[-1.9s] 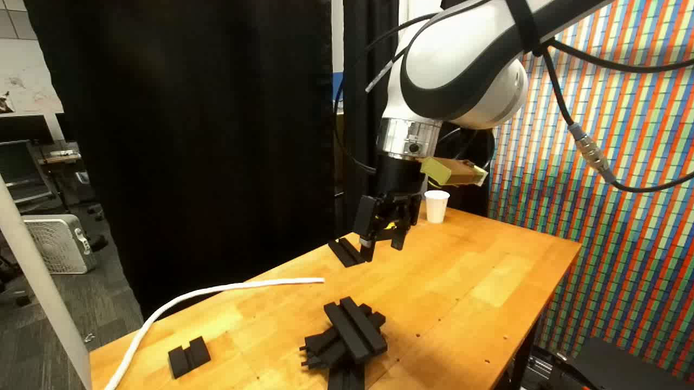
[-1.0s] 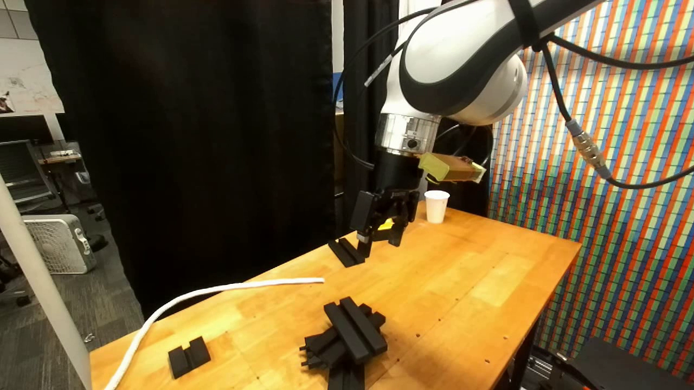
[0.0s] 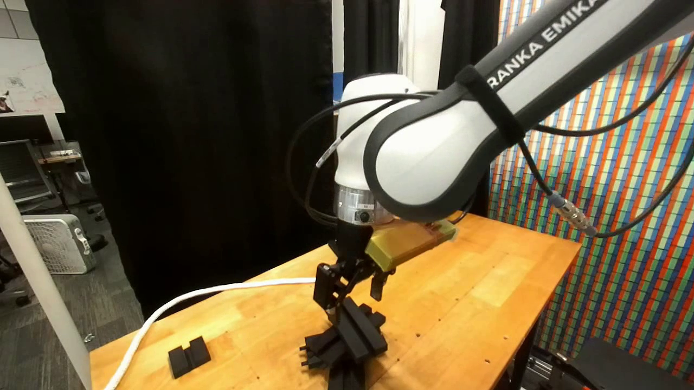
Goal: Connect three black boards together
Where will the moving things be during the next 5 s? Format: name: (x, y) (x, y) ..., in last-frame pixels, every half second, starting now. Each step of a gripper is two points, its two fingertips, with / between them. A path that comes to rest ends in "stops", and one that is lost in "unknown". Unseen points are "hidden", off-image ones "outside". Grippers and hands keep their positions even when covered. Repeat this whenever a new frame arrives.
black grooved board: (356, 329) (356, 329) (356, 329) (356, 329) (356, 329) (359, 324) (366, 311) (373, 299) (401, 264) (434, 243) (466, 241)
gripper: (374, 297)/(336, 319) (378, 300)/(342, 325) (375, 300)/(339, 322) (375, 307)/(339, 328) (372, 311)/(336, 330) (371, 315)/(336, 334) (365, 317)/(339, 331) (372, 304)/(347, 316) (408, 251)/(391, 264) (434, 235)/(429, 249) (459, 235)/(468, 248)

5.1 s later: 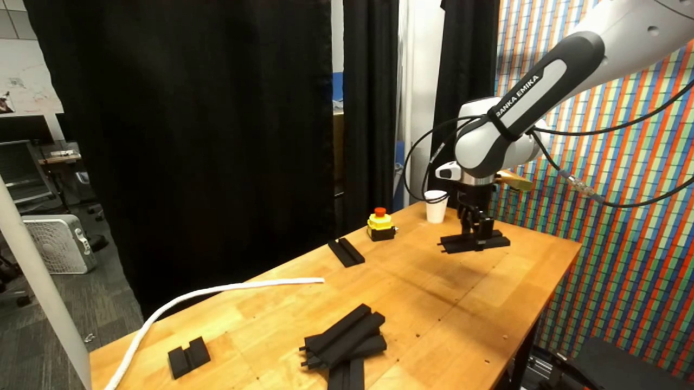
black grooved board: (475, 242) (492, 248) (484, 253) (484, 246) stops
gripper: (467, 237)/(479, 250) (484, 244)/(504, 254) (475, 254)/(497, 262) (475, 243)/(496, 252) (479, 240)/(499, 248) (477, 236)/(504, 247) (476, 215)/(503, 226) (455, 220)/(482, 233) (405, 251)/(427, 269) (377, 276)/(400, 301) (349, 300)/(376, 330)

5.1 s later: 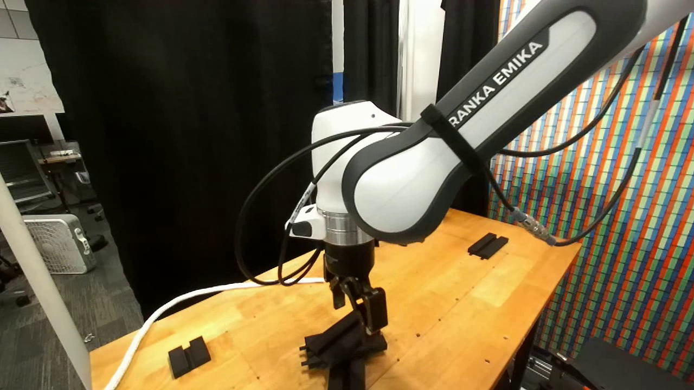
black grooved board: (346, 335) (346, 335) (346, 335) (346, 335) (345, 333) (344, 331) (354, 323) (390, 301) (427, 279) (451, 268) (459, 268)
gripper: (341, 306)/(369, 337) (327, 324)/(358, 355) (328, 326)/(360, 354) (330, 320)/(362, 344) (333, 321)/(363, 343) (333, 321)/(356, 338) (341, 314)/(362, 330) (374, 285)/(394, 299) (423, 266)/(442, 279) (450, 262)/(471, 273) (464, 267)/(486, 277)

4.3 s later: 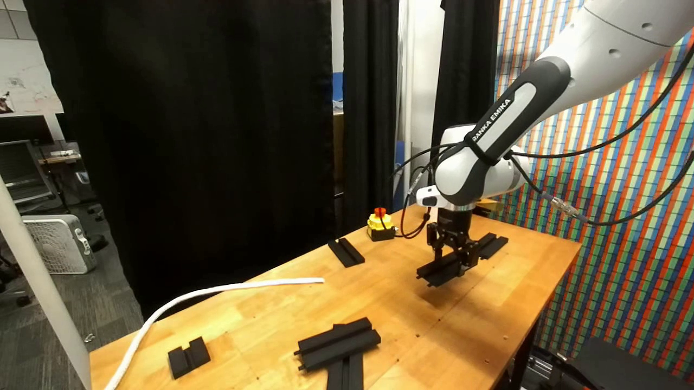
black grooved board: (447, 268) (455, 268) (464, 268) (468, 266) (465, 263) stops
gripper: (439, 263)/(460, 275) (459, 263)/(480, 274) (465, 268)/(488, 278) (464, 263)/(486, 271) (461, 260)/(482, 267) stops

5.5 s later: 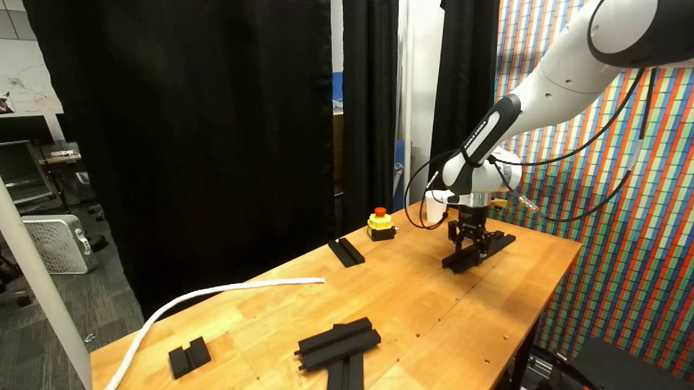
gripper: (461, 256)/(480, 264) (461, 256)/(480, 264) (461, 256)/(480, 264) (461, 256)/(481, 265) (462, 256)/(481, 265) (462, 256)/(483, 265) (466, 255)/(492, 267) (473, 250)/(499, 261) (460, 239)/(487, 252) (427, 252)/(451, 268) (394, 277)/(411, 301)

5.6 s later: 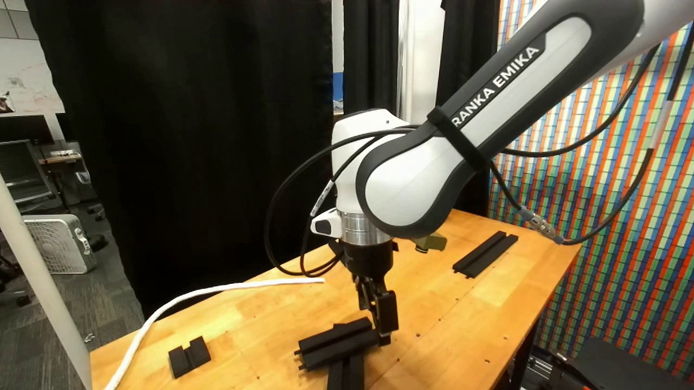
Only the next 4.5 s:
black grooved board: (338, 344) (338, 344) (338, 344) (338, 344) (338, 344) (338, 344) (335, 338) (344, 319) (363, 297) (399, 280)
gripper: (366, 308)/(384, 341) (345, 324)/(360, 359) (336, 332)/(350, 366) (334, 325)/(347, 356) (337, 323)/(349, 352) (339, 322)/(350, 351) (338, 325)/(347, 349) (339, 320)/(346, 342) (366, 287)/(372, 305) (407, 272)/(418, 288)

